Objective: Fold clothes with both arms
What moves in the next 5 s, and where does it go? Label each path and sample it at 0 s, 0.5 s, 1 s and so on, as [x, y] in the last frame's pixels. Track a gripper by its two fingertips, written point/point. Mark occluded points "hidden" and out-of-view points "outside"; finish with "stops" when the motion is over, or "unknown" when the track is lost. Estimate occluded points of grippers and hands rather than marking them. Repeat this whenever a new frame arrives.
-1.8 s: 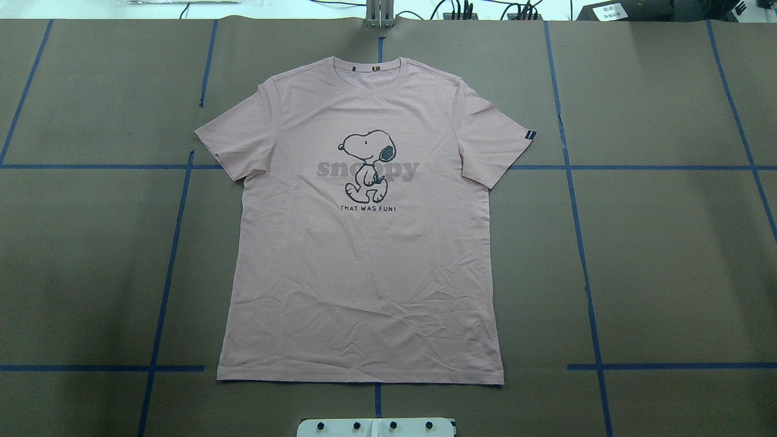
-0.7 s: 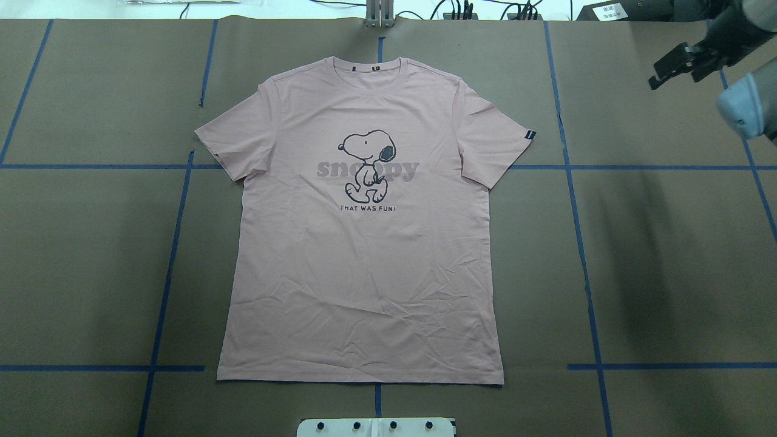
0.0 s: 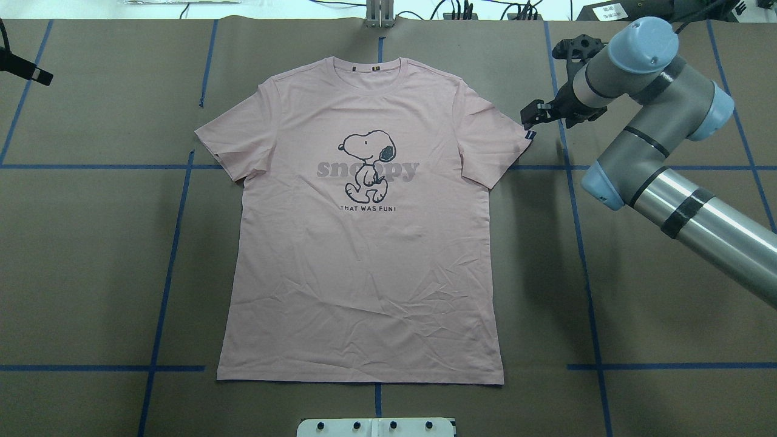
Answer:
robot's left gripper: [15, 65]/[50, 81] [16, 64]/[50, 80] [16, 65]/[50, 81] [15, 66]/[49, 82] [14, 68]/[48, 84] [14, 67]/[48, 83] [19, 64]/[55, 79] [88, 72]/[129, 79] [163, 107]/[204, 108] [185, 129]/[224, 130] [186, 135]/[221, 136]
robot's right gripper: [526, 127]/[564, 125] [515, 134]/[550, 131] [522, 133]/[531, 132] [501, 116]/[501, 116] [439, 110]/[439, 110] [412, 97]/[412, 97] [402, 99]/[420, 97] [402, 120]/[445, 122] [478, 108]/[524, 109] [508, 106]/[553, 106] [507, 108]/[552, 108]

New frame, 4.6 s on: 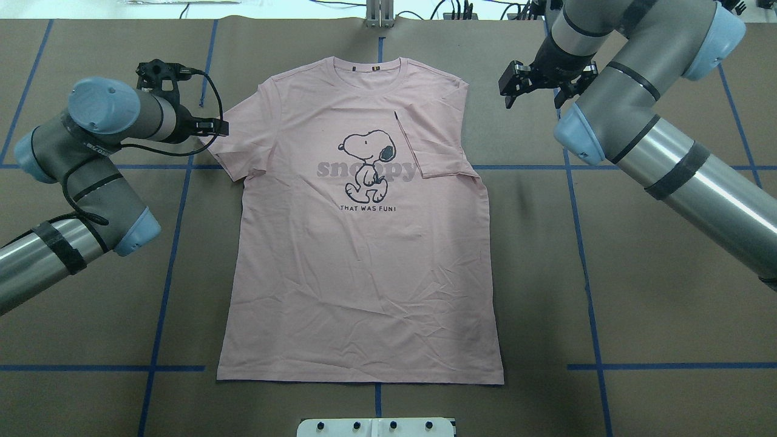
robot's left gripper: [186, 131]/[224, 132] [187, 135]/[220, 136] [202, 134]/[214, 135] [225, 122]/[226, 122] [293, 117]/[294, 117] [311, 116]/[320, 114] [311, 123]/[347, 113] [280, 153]/[322, 142] [232, 180]/[278, 173] [217, 187]/[263, 182] [217, 187]/[263, 182]
robot's right gripper: [508, 106]/[553, 106] [507, 108]/[552, 108] [506, 109]/[551, 109] [506, 112]/[551, 112] [507, 113]/[551, 113] [504, 114]/[549, 113] [500, 121]/[544, 121] [495, 181]/[541, 186] [473, 289]/[521, 300] [468, 356]/[517, 366] [474, 364]/[522, 373]

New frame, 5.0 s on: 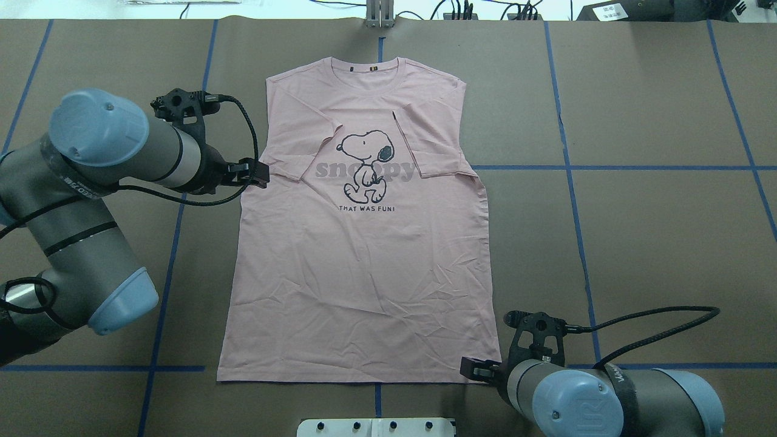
robot's left gripper: [217, 187]/[263, 182] [217, 187]/[264, 182] [218, 186]/[265, 182] [218, 186]/[265, 181] [218, 187]/[264, 182] [192, 250]/[238, 241] [206, 344]/[253, 328] [214, 366]/[262, 349] [206, 366]/[254, 350] stops
robot's right gripper: [474, 364]/[522, 373] [477, 369]/[521, 378] [480, 377]/[517, 384] [494, 383]/[502, 384] [496, 379]/[496, 379] [493, 363]/[493, 363] stops

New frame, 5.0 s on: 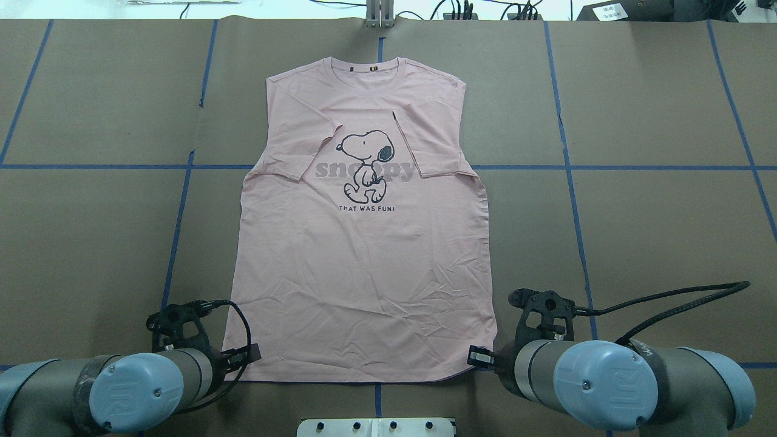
pink Snoopy T-shirt: [363, 227] [363, 227] [363, 229] [364, 250] [366, 270] [366, 284] [363, 238] [361, 214] [354, 199] [349, 186] [351, 181]
robot's left gripper: [205, 368]/[250, 353] [224, 362]/[241, 357] [237, 359]/[237, 359] [229, 373]/[229, 373] [220, 429]/[220, 428] [217, 410]/[218, 410] [227, 294]/[227, 294] [225, 207]/[226, 207] [215, 153]/[215, 153] [214, 138]/[215, 138] [218, 132]/[218, 132]
robot's right gripper: [489, 360]/[489, 360] [490, 357]/[491, 357] [491, 356]/[491, 356] [505, 375]/[506, 375] outside [529, 404]/[529, 404] [485, 281]/[486, 281] [486, 175]/[486, 175] [476, 130]/[476, 130] [469, 103]/[470, 103] [472, 94]/[472, 94]

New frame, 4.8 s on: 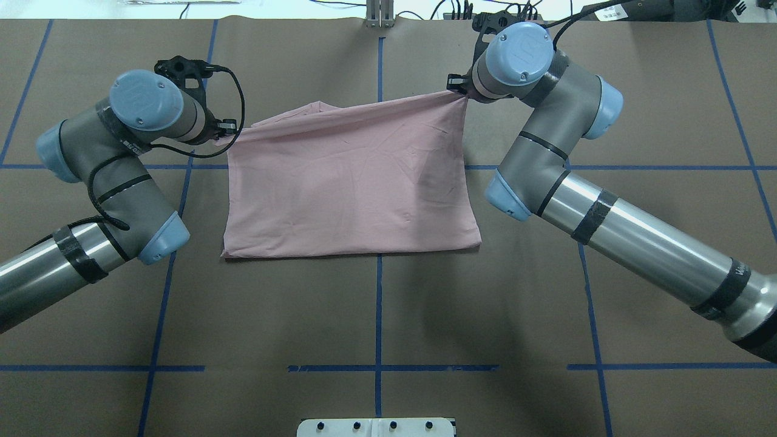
pink Snoopy T-shirt: [351, 181] [351, 182] [351, 183] [351, 183] [351, 183] [351, 183] [351, 183] [351, 183] [351, 183] [376, 202] [400, 226]
robot's left gripper: [215, 134]/[216, 134] [220, 130]/[221, 130] [224, 128]/[225, 128] [212, 122]/[240, 121] [209, 117]/[253, 113] [213, 114]/[256, 109] [216, 113]/[259, 107] [215, 114]/[258, 107] [215, 114]/[258, 108] [216, 114]/[260, 108] [225, 120]/[268, 112]
robot's right gripper: [471, 95]/[472, 95] [468, 98]/[468, 98] [455, 108]/[457, 108] [440, 104]/[474, 109] [455, 153]/[497, 161] [449, 214]/[493, 221] [455, 234]/[498, 239] [461, 237]/[489, 240] [471, 239]/[473, 239] [498, 258]/[498, 258] [553, 348]/[554, 348]

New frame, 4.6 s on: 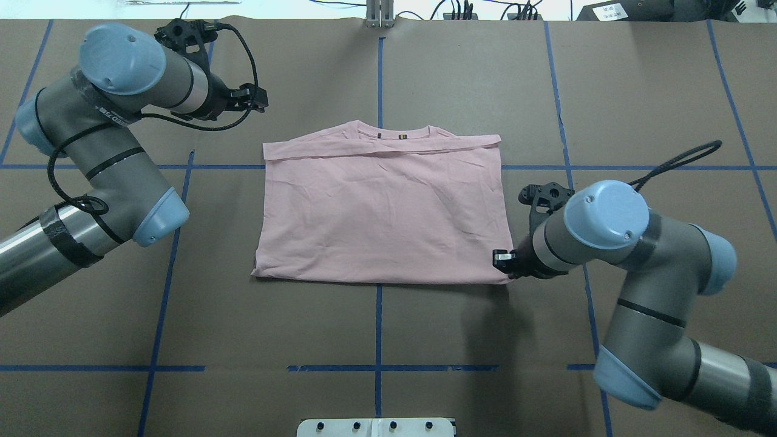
pink Snoopy T-shirt: [384, 208] [405, 233] [427, 258] [448, 283] [448, 283] [448, 283] [448, 283] [448, 283] [448, 283] [443, 280] [420, 264]
robot's left gripper: [218, 115]/[261, 108] [227, 122]/[270, 114] [235, 133]/[278, 125] [265, 230]/[308, 213] [290, 304]/[331, 283] [289, 306]/[326, 287] [289, 306]/[321, 290] [297, 304]/[314, 295] [305, 299]/[305, 299] [294, 276]/[295, 275] [277, 209]/[278, 209]
robot's right gripper: [512, 275]/[513, 276] [560, 373]/[561, 373] [543, 400]/[571, 402] [522, 308]/[573, 319] [512, 261]/[561, 275] [512, 256]/[561, 270] stops

